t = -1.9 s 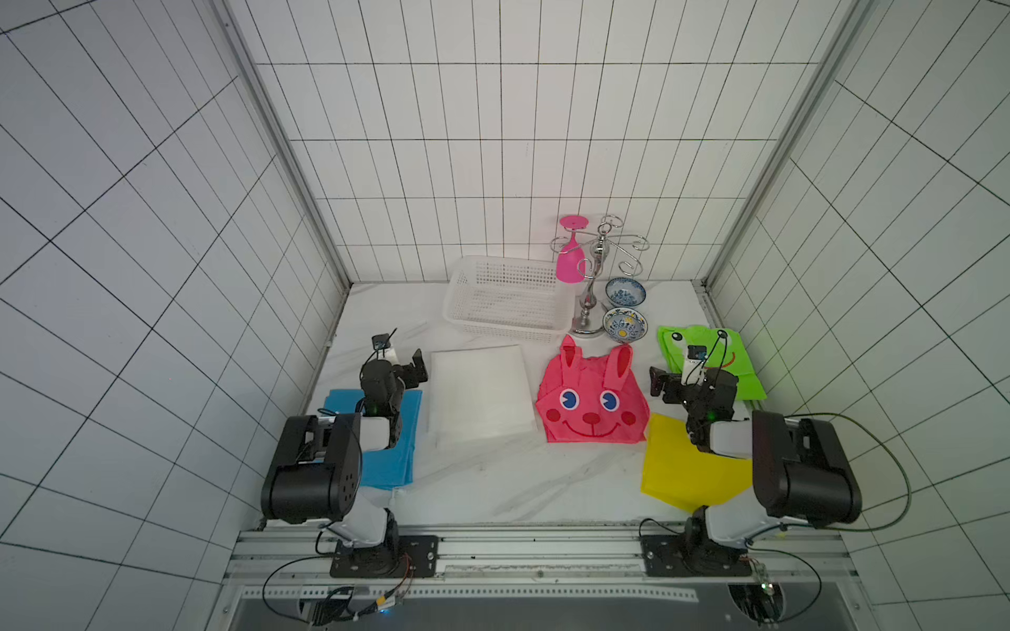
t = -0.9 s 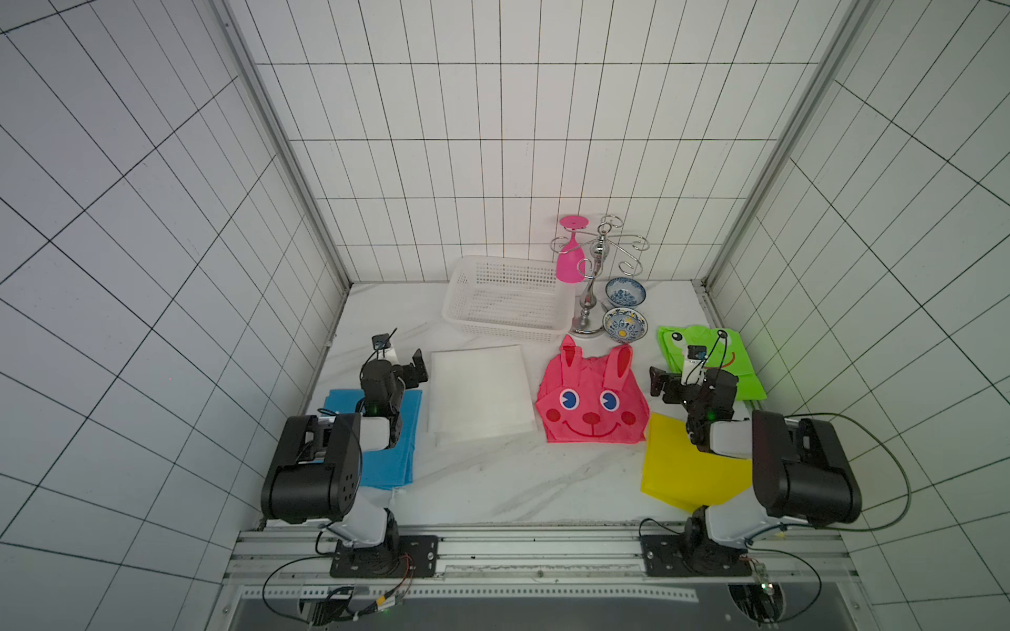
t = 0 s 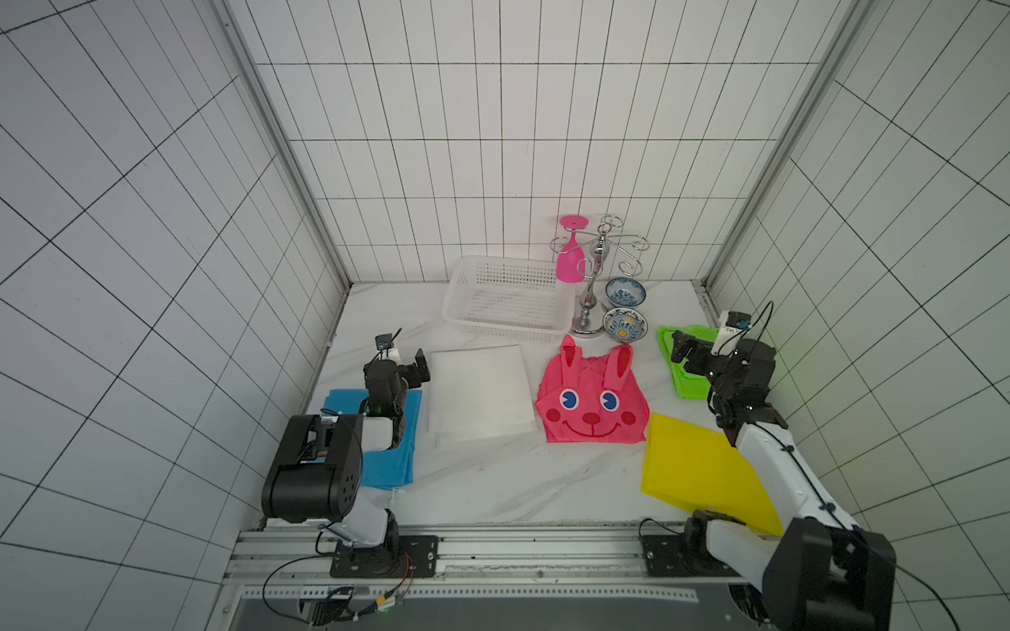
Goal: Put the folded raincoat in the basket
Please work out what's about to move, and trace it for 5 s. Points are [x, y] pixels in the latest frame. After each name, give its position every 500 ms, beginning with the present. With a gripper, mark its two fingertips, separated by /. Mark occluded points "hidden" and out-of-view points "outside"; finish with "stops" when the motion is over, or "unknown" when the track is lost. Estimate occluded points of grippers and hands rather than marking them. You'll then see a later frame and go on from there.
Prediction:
robot's left gripper: [383, 358]/[419, 352] [380, 337]/[418, 333] [420, 389]/[446, 393] [427, 398]/[446, 401] [437, 406]/[457, 419] [448, 398]/[466, 429] [465, 410]/[478, 446] [462, 410]/[472, 438] [470, 428]/[471, 433] [464, 433]/[464, 434] [462, 435]/[463, 436]
robot's right gripper: [677, 333]/[716, 343] [640, 364]/[666, 381] [547, 395]/[570, 403] [527, 396]/[543, 402] [527, 407]/[528, 407] [522, 401]/[523, 402] [528, 410]/[529, 411] [533, 414]/[533, 415] [527, 413]/[534, 416] [519, 401]/[541, 414] [500, 399]/[514, 419]

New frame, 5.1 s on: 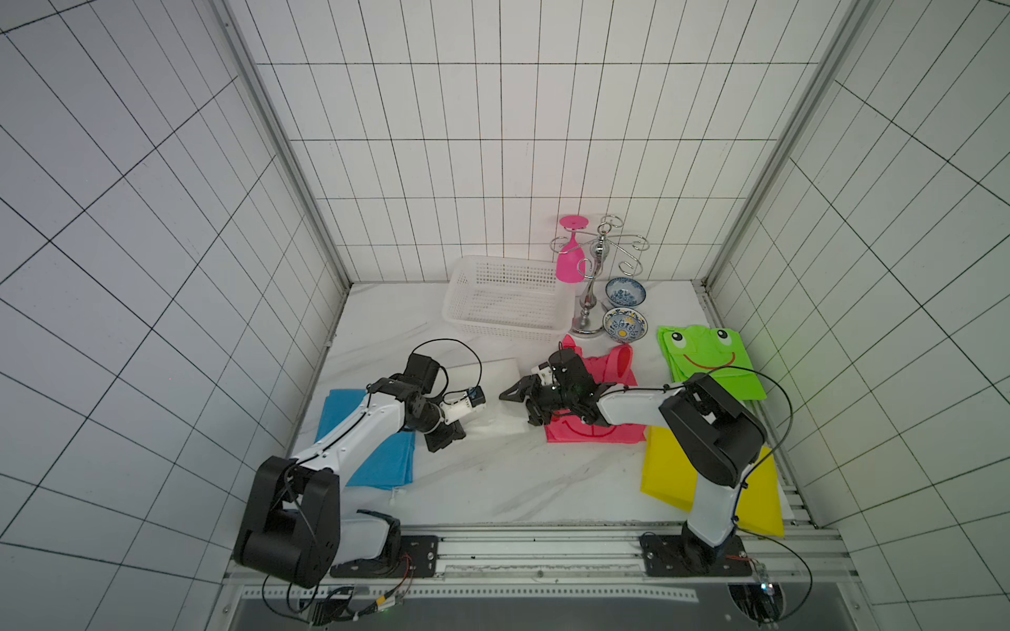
white folded raincoat: [478, 399] [478, 399] [476, 392] [467, 388] [434, 373] [422, 371] [425, 366] [422, 356] [411, 353] stops
white plastic basket: [511, 297] [511, 297] [511, 297] [511, 297] [511, 297] [511, 297] [508, 295] [500, 297] [487, 309] [477, 331] [476, 357]
robot's left gripper: [463, 435]/[463, 436] [461, 419]/[472, 455] [470, 399]/[485, 437] [467, 403]/[468, 405] [435, 372]/[437, 373] [415, 363]/[416, 364] [420, 364]/[422, 366] [413, 349]/[415, 350] [404, 349]/[406, 351] [394, 339]/[396, 341] [402, 336]/[405, 338]
robot's right gripper: [499, 397]/[509, 412] [501, 401]/[502, 402] [494, 389]/[495, 391] [493, 385]/[497, 395] [544, 343]/[564, 356] [576, 334]/[598, 343] [562, 313]/[578, 320] [556, 319]/[565, 322] [547, 334]/[553, 335] [536, 357]/[542, 358] [539, 392]/[546, 394]

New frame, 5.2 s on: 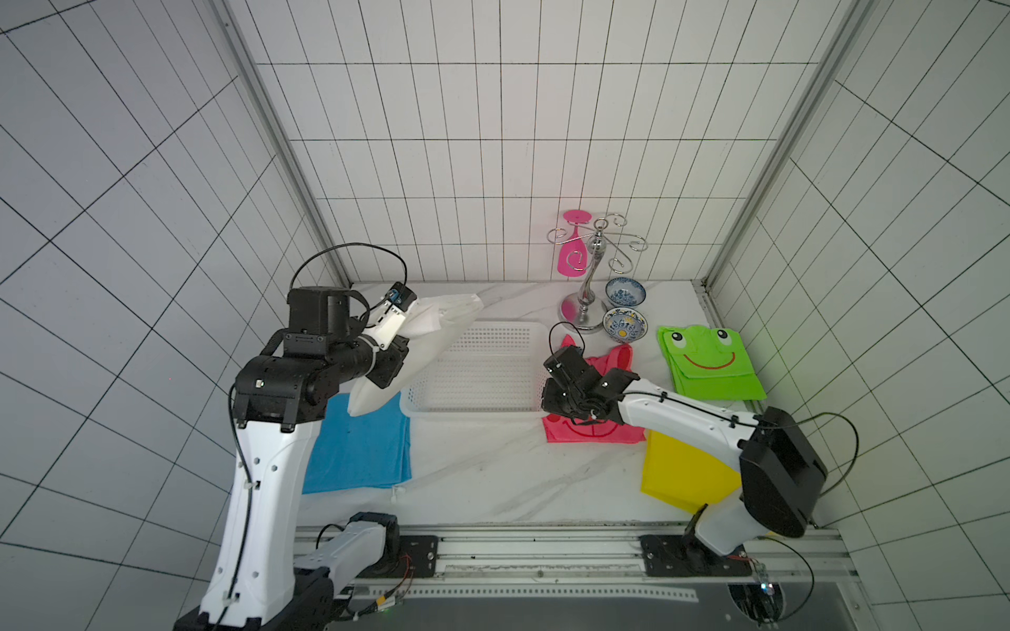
white folded raincoat: [412, 344] [428, 350] [437, 324] [454, 325] [465, 339] [470, 345] [468, 348] [466, 352] [461, 372] [465, 393] [475, 404]
white plastic basket: [475, 368] [470, 379] [472, 379] [473, 379] [473, 384] [473, 392] [473, 398] [472, 401] [472, 401] [473, 401] [481, 401]
robot's left gripper: [403, 340]/[405, 341] [420, 345]/[422, 347] [425, 307]/[426, 309] [462, 321]/[462, 324] [466, 349]/[466, 351] [469, 360]/[470, 362] [469, 364]/[470, 366] [444, 354]/[454, 385] [403, 359]/[432, 377] [407, 364]/[435, 379] [428, 364]/[453, 382]
robot's right gripper: [545, 400]/[552, 402] [541, 411]/[555, 414] [552, 396]/[571, 398] [553, 372]/[570, 382] [536, 336]/[549, 364] [508, 330]/[510, 367] [492, 347]/[493, 355] [494, 358]/[494, 360] [488, 378]/[488, 381] [487, 399]/[492, 410] [500, 404]/[517, 426]

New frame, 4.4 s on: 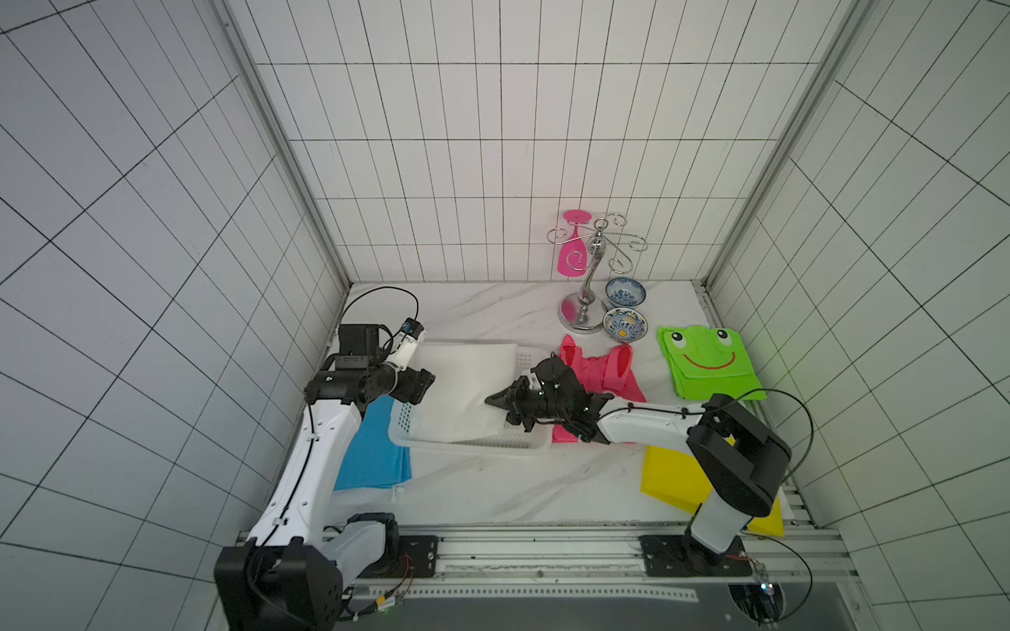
white folded raincoat: [462, 391] [473, 402] [480, 409] stops
robot's left gripper: [404, 363]/[433, 379] [422, 362]/[448, 379] [423, 363]/[450, 379] [405, 369]/[434, 379] [407, 376]/[435, 385] [407, 382]/[435, 390] [412, 386]/[434, 391] [414, 388]/[434, 391] [416, 389]/[435, 392] stops
robot's right gripper: [486, 400]/[488, 406] [496, 400]/[511, 423] [522, 395]/[546, 411] [510, 417]/[527, 414] [516, 445]/[527, 438] [514, 432]/[526, 422] [517, 453]/[522, 442] [517, 449]/[518, 447] [510, 432]/[511, 430] [520, 444]/[521, 443] [525, 431]/[526, 430]

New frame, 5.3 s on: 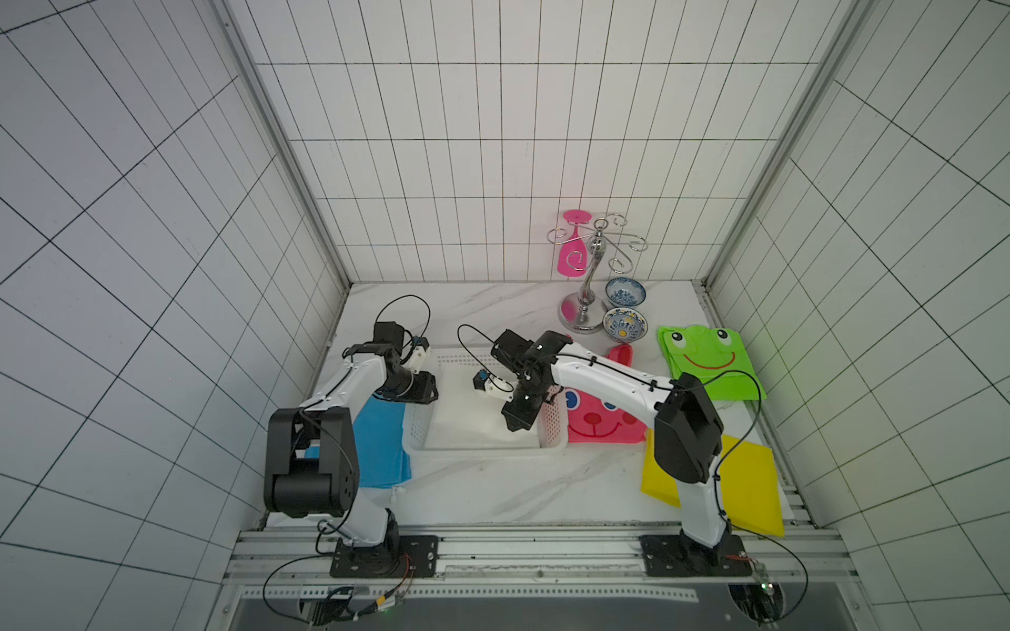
white folded raincoat: [483, 405] [484, 413] [486, 415] [486, 415] [486, 415] [488, 415] [489, 415] [489, 415] [491, 415] [473, 380] [483, 363]
white plastic basket: [486, 399] [486, 404] [487, 405] [488, 405] [488, 405] [489, 405] [489, 405] [489, 405] [492, 405] [473, 372] [484, 357]
robot's left gripper: [418, 396]/[437, 397] [423, 397]/[433, 398] [422, 397]/[433, 396] [419, 388]/[430, 387] [420, 387]/[430, 386] [421, 387]/[432, 386] [420, 387]/[433, 385] [414, 382]/[428, 381] [388, 380]/[404, 377] [367, 387]/[387, 384] [346, 433]/[370, 430]
robot's right gripper: [511, 431]/[512, 427] [511, 456]/[511, 455] [505, 447]/[506, 442] [469, 387]/[472, 383] [458, 374]/[459, 373] [457, 375]/[461, 371] [519, 383]/[529, 377] [559, 400]/[576, 398] [562, 402]/[571, 402] [544, 371]/[551, 371] [541, 343]/[556, 343]

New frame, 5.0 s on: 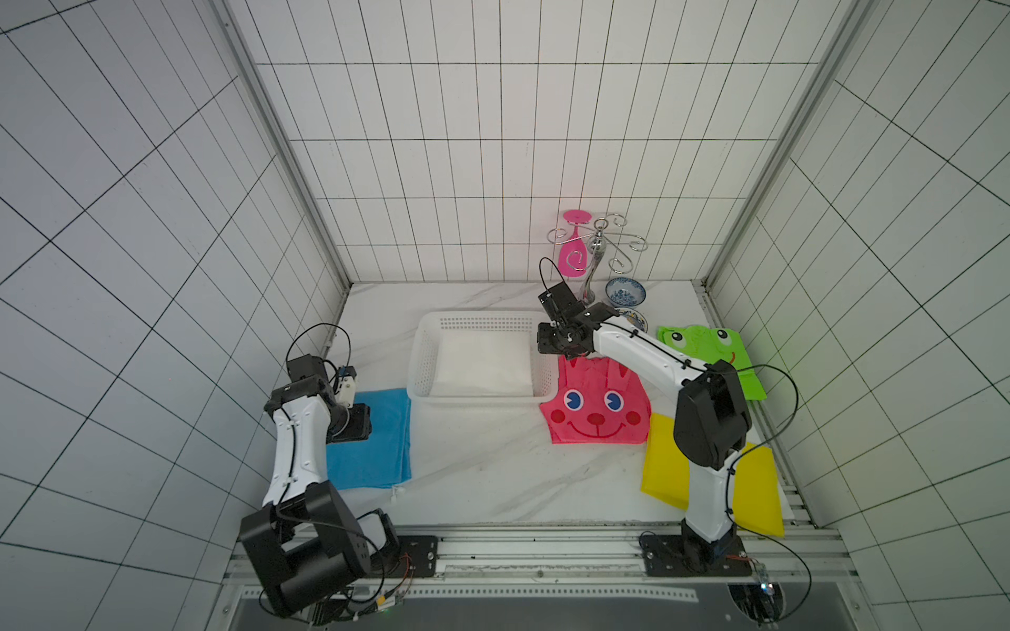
blue folded raincoat: [358, 440] [360, 441] [363, 441] [365, 442] [366, 442] [370, 443] [375, 445] [369, 437] [395, 442] [445, 388] [480, 375]
robot's left gripper: [346, 433]/[370, 430] [335, 448]/[359, 444] [346, 458]/[367, 456] [351, 458]/[371, 458] [353, 459]/[373, 458] [362, 461]/[381, 460] [356, 435]/[376, 440] [343, 400]/[365, 405] [349, 399]/[371, 403] [381, 390]/[403, 406] [409, 391]/[431, 430]
robot's right gripper: [541, 343]/[556, 343] [491, 386]/[509, 376] [431, 455]/[451, 447] [406, 458]/[427, 456] [404, 460]/[417, 460] [408, 462]/[409, 462] [416, 456]/[417, 456] [391, 416]/[392, 416] [411, 413]/[412, 412] [449, 358]/[450, 357] [482, 342]/[483, 342]

